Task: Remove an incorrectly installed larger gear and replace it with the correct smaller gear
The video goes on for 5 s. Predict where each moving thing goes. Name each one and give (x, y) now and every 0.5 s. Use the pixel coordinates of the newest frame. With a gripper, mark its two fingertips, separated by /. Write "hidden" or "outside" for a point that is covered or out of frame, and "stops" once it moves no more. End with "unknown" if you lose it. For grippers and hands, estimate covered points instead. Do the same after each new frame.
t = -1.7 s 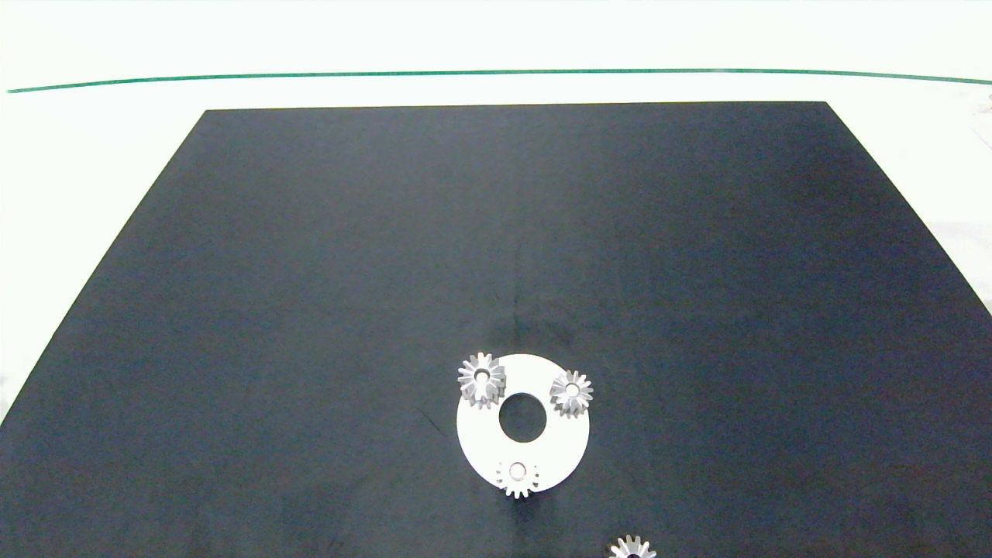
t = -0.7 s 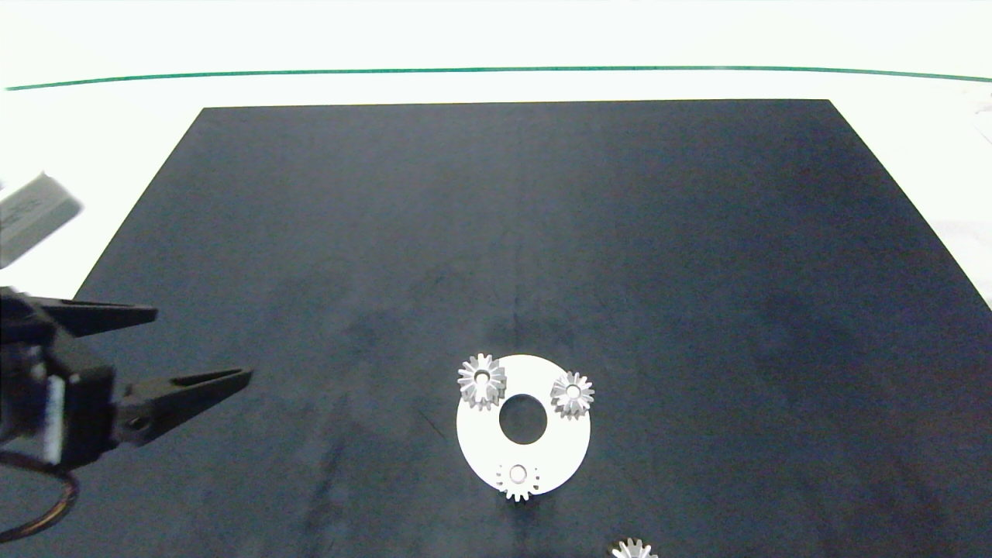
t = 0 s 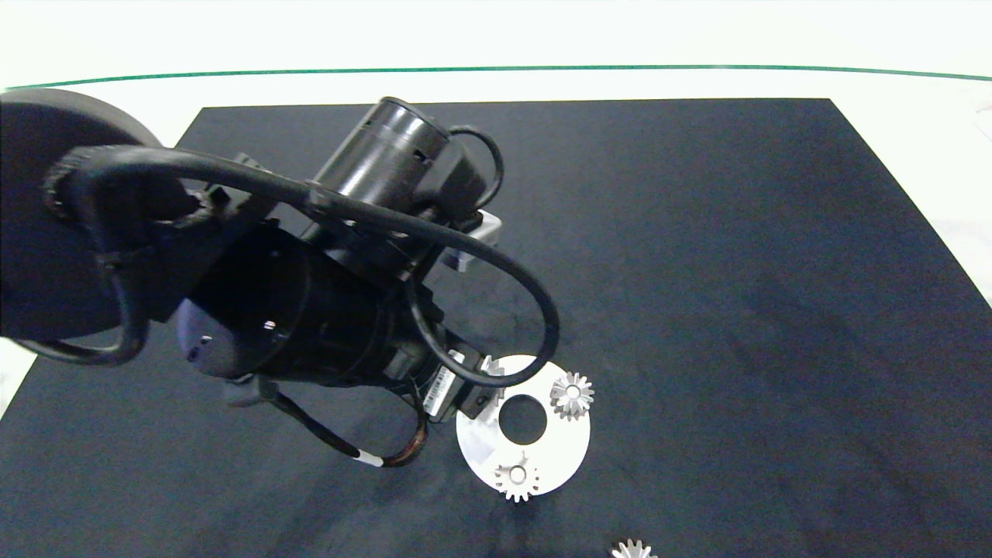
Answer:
robot's left gripper: (411, 330)/(493, 394) (468, 342)/(549, 403) (466, 346)/(540, 408) (455, 350)/(525, 409) (465, 358)/(522, 409) (472, 364)/(517, 404) (476, 367)/(511, 399) (481, 372)/(505, 394) (487, 363)/(502, 375) (473, 352)/(483, 361) (420, 336)/(431, 344)

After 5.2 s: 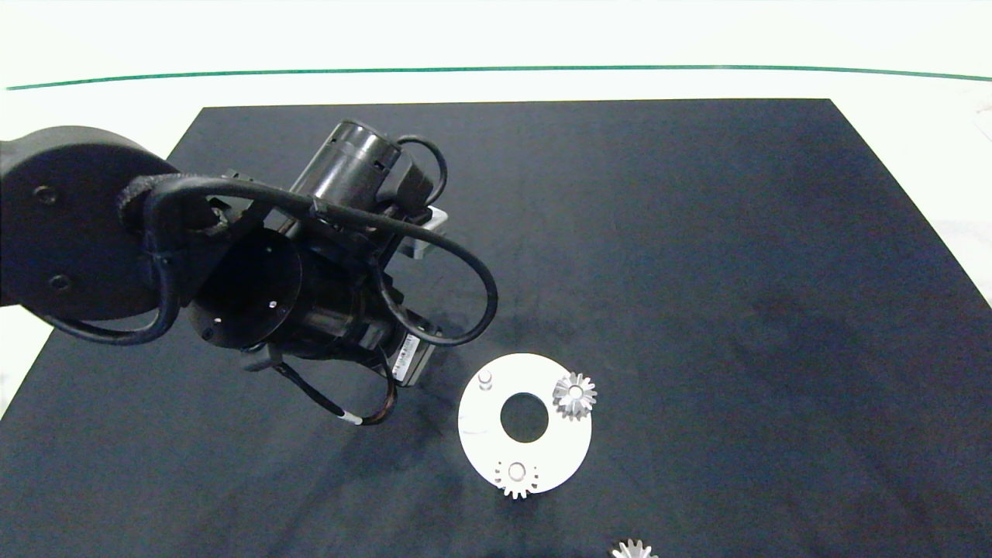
robot's left gripper: (401, 334)/(412, 340) (364, 364)/(375, 370) (352, 385)/(363, 391) (349, 394)/(360, 400) (317, 380)/(395, 420) (296, 365)/(377, 404) (139, 306)/(250, 335) (68, 287)/(194, 308) (71, 285)/(197, 307) (46, 279)/(179, 301) (29, 270)/(168, 291)
robot's right gripper: outside outside outside outside outside outside outside outside/(901, 451) outside/(860, 486) outside/(779, 504) outside/(699, 508)

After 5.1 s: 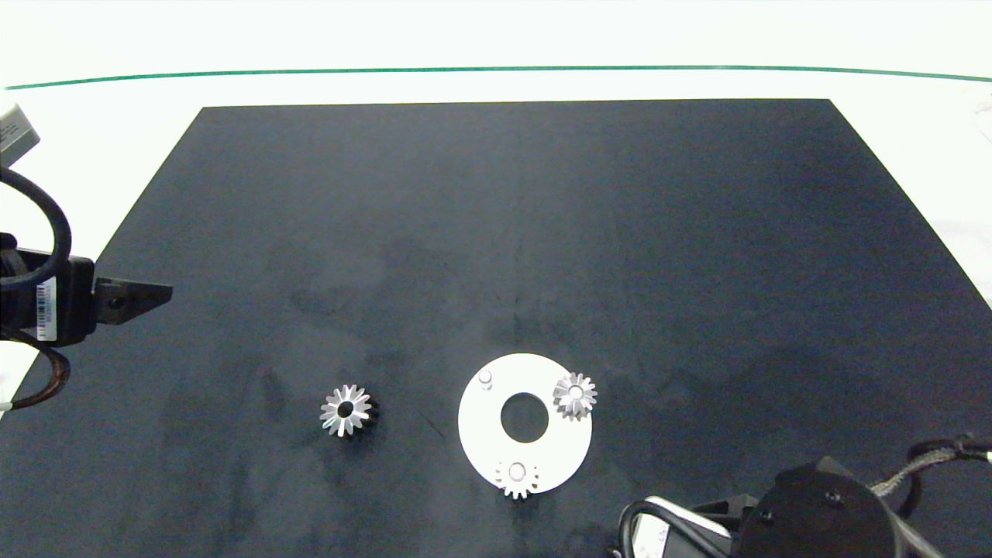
smaller silver gear: hidden hidden hidden hidden hidden hidden hidden hidden hidden (617, 490) (576, 411)
robot's right gripper: outside/(691, 511) outside/(671, 509) outside/(665, 516) outside/(662, 525) outside/(655, 530) outside/(650, 540) outside/(635, 546) outside/(638, 544) (633, 541)/(640, 521) (609, 483)/(618, 465) (576, 411)/(586, 397)

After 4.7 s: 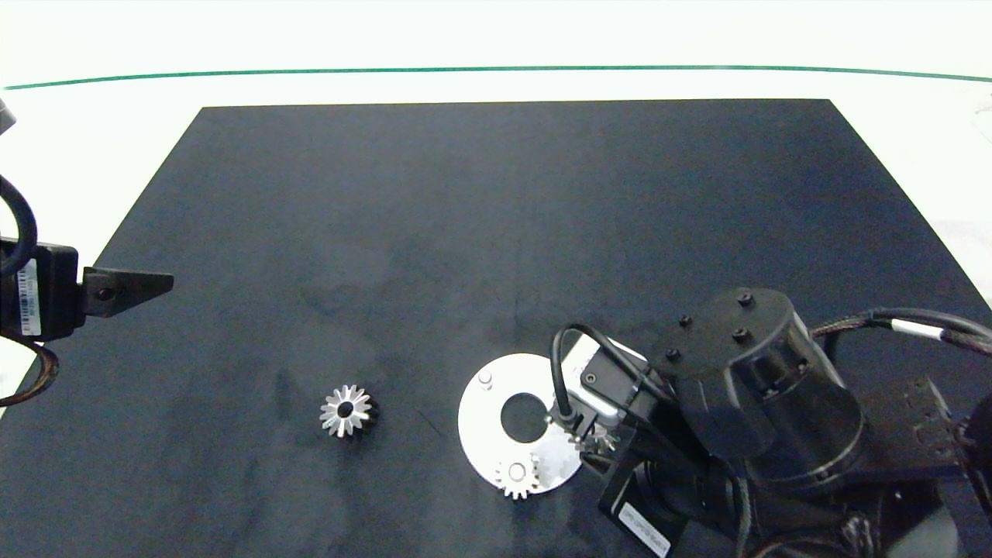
smaller silver gear: (597, 445) (558, 385) (540, 372) (515, 368) (502, 371) (492, 374) (492, 372) (486, 370) stops
robot's right gripper: (596, 442)/(605, 426) (558, 392)/(568, 378) (541, 382)/(551, 368) (520, 379)/(529, 365) (498, 381)/(507, 367) (496, 383)/(505, 370) (499, 382)/(508, 369) (489, 378)/(498, 365) stops

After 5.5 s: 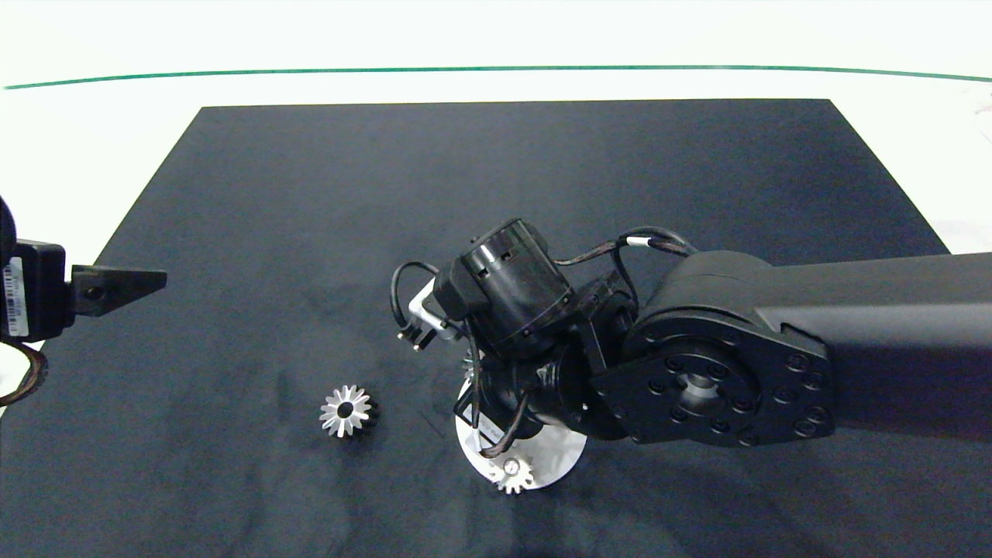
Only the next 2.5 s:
robot's right gripper: (485, 376)/(494, 363) (493, 379)/(502, 366) (491, 370)/(501, 359) (492, 372)/(501, 361) (464, 403)/(524, 334) (481, 393)/(547, 327)

